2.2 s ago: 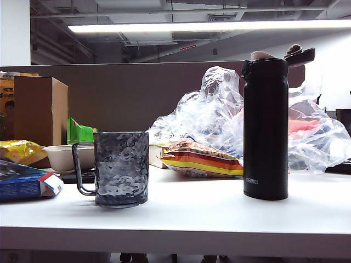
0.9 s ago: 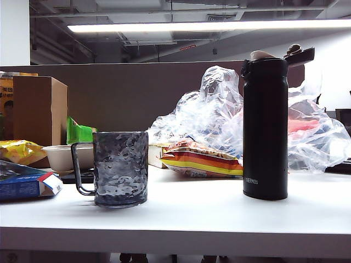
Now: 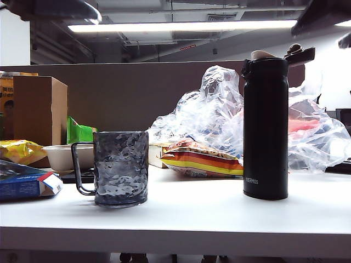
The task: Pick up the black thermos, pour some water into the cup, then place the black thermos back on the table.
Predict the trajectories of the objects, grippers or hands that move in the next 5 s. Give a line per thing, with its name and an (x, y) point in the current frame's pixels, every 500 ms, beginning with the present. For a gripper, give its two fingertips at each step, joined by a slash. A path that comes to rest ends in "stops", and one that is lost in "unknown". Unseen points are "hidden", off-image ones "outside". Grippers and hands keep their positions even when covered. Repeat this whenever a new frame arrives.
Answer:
black thermos: (267, 125) (267, 125) (267, 125) (266, 125) (266, 125) (244, 89) (223, 52) (191, 72) (176, 82) (172, 85) (171, 86)
robot's left gripper: (101, 19)/outside (124, 69)/(161, 57) (138, 70)/(176, 59) (138, 72)/(176, 61) (136, 74)/(174, 65) (133, 82)/(172, 75) (93, 77)/(132, 77) (76, 103)/(116, 100) (85, 101)/(126, 97) (84, 102)/(124, 100) (81, 104)/(120, 104)
robot's right gripper: (291, 31)/(336, 43) (283, 90)/(330, 96) (262, 123)/(306, 126) (249, 132)/(292, 134) (238, 130)/(279, 132) (242, 129)/(271, 129) (206, 62)/(225, 51) (184, 114)/(192, 90) (177, 117)/(176, 89) (165, 104)/(165, 75) (163, 103)/(164, 74)

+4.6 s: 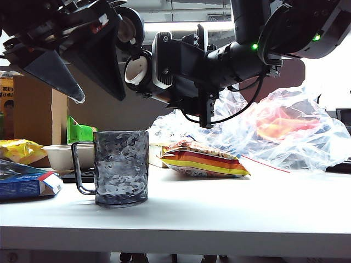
black thermos: (172, 85) (171, 86) (172, 88) (174, 92) (174, 91) (173, 90) (173, 90) (170, 87) (176, 87) (204, 93) (257, 111)
robot's left gripper: (85, 101)/(124, 100) (81, 105)/(119, 105) (80, 106)/(118, 106) (79, 107)/(117, 107) (79, 107)/(117, 107) (79, 107)/(117, 107) (78, 107)/(117, 108) (78, 107)/(117, 108) (78, 107)/(117, 108) (101, 91)/(139, 85) (152, 56)/(187, 31)
robot's right gripper: (165, 104)/(166, 75) (163, 103)/(163, 74) (171, 111)/(164, 82) (172, 110)/(164, 82) (172, 107)/(163, 78) (172, 106)/(163, 77) (171, 106)/(163, 77) (163, 104)/(170, 79) (152, 100)/(170, 90) (179, 97)/(202, 98) (247, 109)/(276, 111)

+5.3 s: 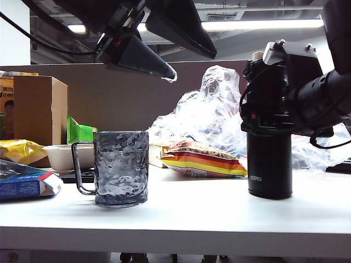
black thermos: (269, 125) (264, 125) (250, 125) stops
robot's left gripper: (177, 76)/(216, 54) (177, 77)/(216, 55) outside outside (37, 92)/(37, 90) (32, 110)/(33, 108) (31, 111)/(32, 108) outside outside outside outside
robot's right gripper: (246, 127)/(276, 128) (236, 132)/(277, 134) (277, 63)/(278, 63) outside outside outside outside outside outside outside outside

